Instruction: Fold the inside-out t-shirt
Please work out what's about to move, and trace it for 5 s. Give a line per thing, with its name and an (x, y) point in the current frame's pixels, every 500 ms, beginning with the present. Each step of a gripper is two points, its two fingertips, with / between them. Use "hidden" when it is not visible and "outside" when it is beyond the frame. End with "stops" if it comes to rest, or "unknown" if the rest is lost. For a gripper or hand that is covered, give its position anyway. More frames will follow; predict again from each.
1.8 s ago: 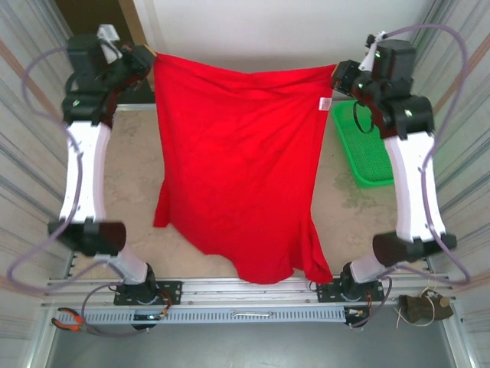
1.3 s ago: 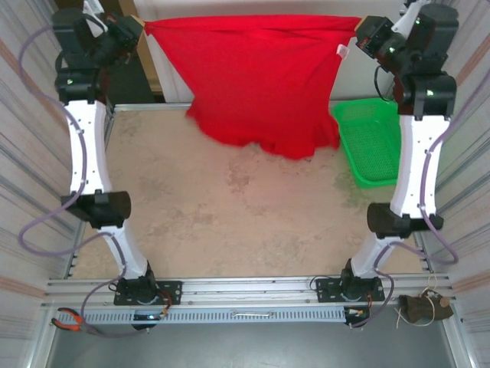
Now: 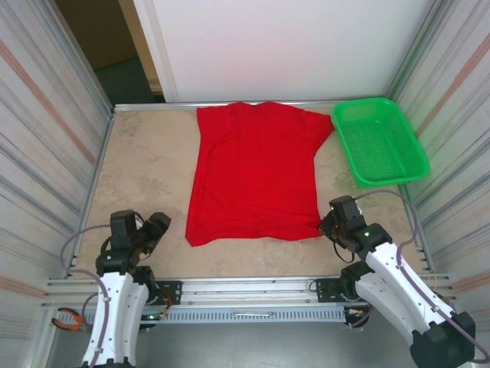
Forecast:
robot's left gripper: (159, 234)/(168, 220) (206, 207)/(222, 208) (230, 178)/(246, 184) (211, 122)/(225, 122) (217, 132)/(230, 132) (220, 135)/(230, 135) (216, 137)/(216, 137) (169, 142)/(169, 142) (149, 150)/(158, 135) (189, 122)/(207, 117) (185, 136)/(197, 133)
robot's right gripper: (325, 225)/(325, 225) (326, 228)/(326, 228) (329, 230)/(329, 230) (329, 234)/(329, 234) (327, 234)/(327, 234) (328, 236)/(328, 236) (330, 236)/(330, 236) (327, 236)/(328, 236) stops

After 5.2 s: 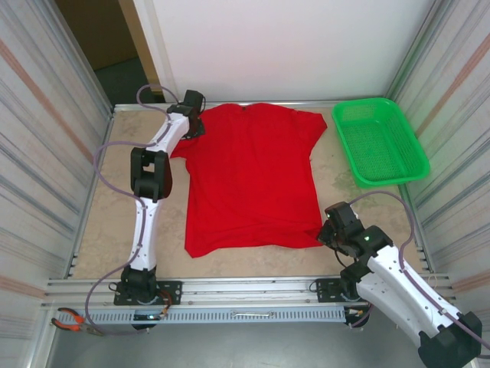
robot's left gripper: (190, 135)/(191, 134) (173, 129)/(174, 129) (139, 138)/(151, 127) (237, 179)/(254, 186) (247, 214)/(261, 227) (254, 222)/(254, 222) (252, 221)/(257, 226) (256, 219)/(256, 220) (256, 209)/(256, 209) (257, 193)/(257, 193) (273, 191)/(274, 191)
robot's right gripper: (324, 235)/(325, 235) (324, 235)/(325, 235) (325, 236)/(325, 236) (325, 229)/(325, 229) (325, 230)/(325, 230) (326, 230)/(326, 230) (326, 230)/(326, 230) (320, 227)/(331, 234) (295, 227)/(299, 229) (262, 227)/(262, 227) (262, 200)/(262, 200)

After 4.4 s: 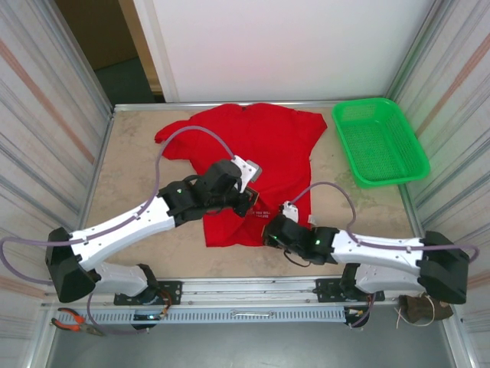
red t-shirt: (250, 165) (252, 167) (257, 178) (259, 185) (258, 177) (259, 176) (258, 179) stops
robot's left gripper: (256, 195)/(256, 195) (268, 190)/(269, 190) (289, 189)/(289, 190) (291, 192)/(292, 192) (308, 210)/(308, 210) (332, 220)/(332, 220) (365, 233)/(366, 233) (266, 204)/(279, 212) (256, 211)/(277, 222) (267, 209)/(268, 209) (302, 189)/(302, 189)
robot's right gripper: (266, 230)/(266, 230) (260, 205)/(260, 206) (249, 199)/(249, 199) (244, 200)/(245, 200) (253, 180)/(253, 180) (247, 165)/(249, 167) (241, 154)/(251, 165) (244, 156)/(253, 167) stops

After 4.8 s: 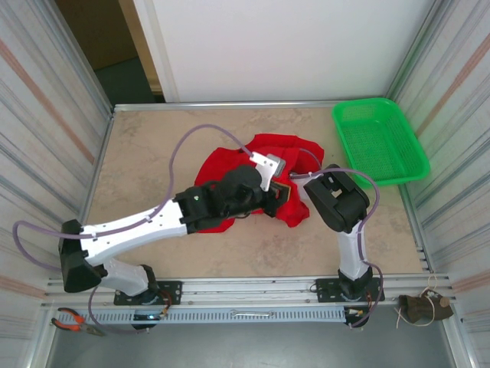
red t-shirt: (256, 181) (259, 182) (260, 183) (255, 183) (250, 183) (245, 184) stops
robot's left gripper: (289, 190)/(290, 190) (310, 198)/(311, 198) (307, 199)/(308, 200) (299, 193)/(300, 193) (251, 144)/(251, 144) (206, 144)/(207, 144) (202, 143)/(208, 138) (210, 184)/(226, 179) (215, 161)/(234, 164) (226, 170)/(232, 172) (239, 147)/(240, 147)
robot's right gripper: (243, 160)/(253, 171) (243, 154)/(258, 171) (245, 158)/(263, 175) (258, 168)/(262, 173) (256, 178)/(256, 178) (249, 149)/(249, 149) (260, 118)/(260, 118) (256, 174)/(269, 178) (264, 183)/(277, 187) (270, 185)/(282, 190) (242, 186)/(245, 187)

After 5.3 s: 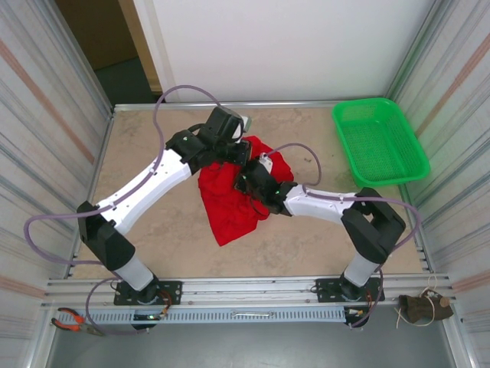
red t-shirt: (240, 183) (242, 184) (239, 181) (243, 183) (245, 180) (249, 179) (249, 181) (245, 185) (245, 188) (249, 186) (252, 183)
robot's left gripper: (248, 153)/(249, 153) (275, 159)/(275, 159) (299, 147)/(299, 147) (318, 165)/(325, 167) (235, 183)/(254, 183) (240, 188)/(243, 188) (265, 182)/(265, 183) (247, 149)/(261, 151) (233, 173)/(254, 173) (233, 181)/(254, 180) (203, 170)/(223, 163)
robot's right gripper: (240, 177)/(240, 177) (254, 173)/(256, 175) (236, 178)/(238, 180) (232, 172)/(235, 174) (236, 170)/(239, 172) (237, 171)/(239, 173) (234, 160)/(236, 163) (234, 175)/(236, 178) (235, 179)/(237, 182) (236, 168)/(246, 180) (249, 175)/(266, 187)

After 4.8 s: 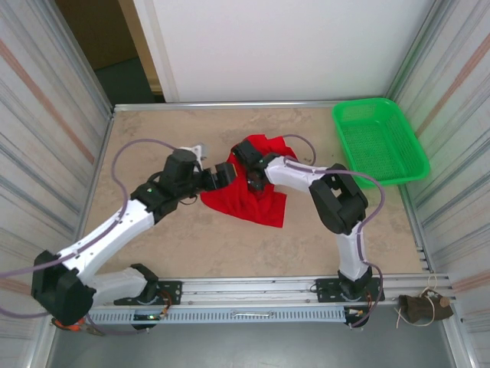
red t-shirt: (251, 182) (253, 183) (258, 173) (264, 163) (266, 160) (259, 164) (266, 175) (266, 177) (264, 173) (271, 174) (271, 176)
robot's left gripper: (213, 177)/(234, 172) (197, 167)/(217, 159) (193, 166)/(211, 156) (230, 164)/(249, 160) (240, 169)/(261, 172) (224, 141)/(225, 141) (219, 179)/(232, 169) (212, 143)/(233, 139) (241, 162)/(259, 158) (228, 143)/(246, 148) (256, 159)/(272, 165)
robot's right gripper: (240, 166)/(256, 179) (263, 186)/(265, 187) (261, 175)/(262, 175) (263, 157)/(263, 157) (265, 162)/(266, 162) (267, 171)/(268, 171) (272, 153)/(272, 153) (269, 150)/(269, 150) (278, 125)/(278, 125) (278, 138)/(278, 138) (279, 140)/(279, 140)

